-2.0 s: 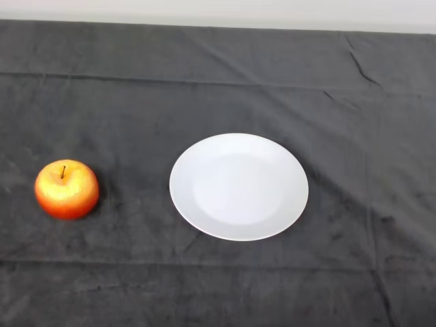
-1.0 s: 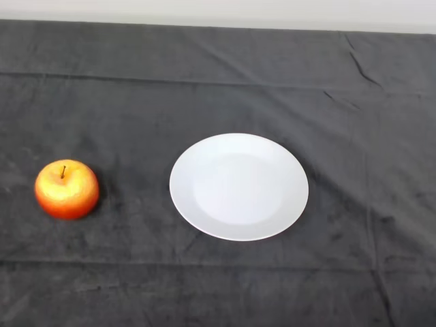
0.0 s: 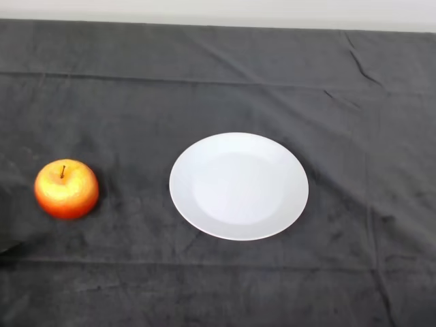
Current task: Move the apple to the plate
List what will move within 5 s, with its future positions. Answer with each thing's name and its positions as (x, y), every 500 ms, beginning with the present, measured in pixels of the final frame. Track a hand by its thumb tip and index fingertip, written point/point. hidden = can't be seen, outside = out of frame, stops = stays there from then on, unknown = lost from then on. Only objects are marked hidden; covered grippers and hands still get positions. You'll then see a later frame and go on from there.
red and yellow apple: (66, 189) (66, 189) (66, 189) (66, 189) (78, 187) (99, 187) (101, 179) (110, 151) (151, 163) (202, 153) (204, 168)
black robot hand: (22, 242)/(0, 140) (82, 237)/(0, 133) (98, 230)/(0, 124) (124, 222)/(20, 114) (138, 229)/(46, 123) (137, 211)/(105, 149) (140, 202)/(108, 140) (148, 178)/(117, 108) (183, 191)/(161, 123) (228, 184)/(215, 112) (230, 200)/(220, 129)

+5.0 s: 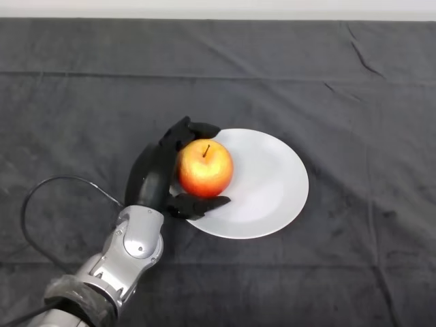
black robot hand: (230, 200)/(220, 129) (233, 202)/(223, 125) (233, 204)/(192, 87) (223, 207)/(185, 78) (163, 189)/(84, 46) (84, 206)/(0, 72) outside outside outside outside outside

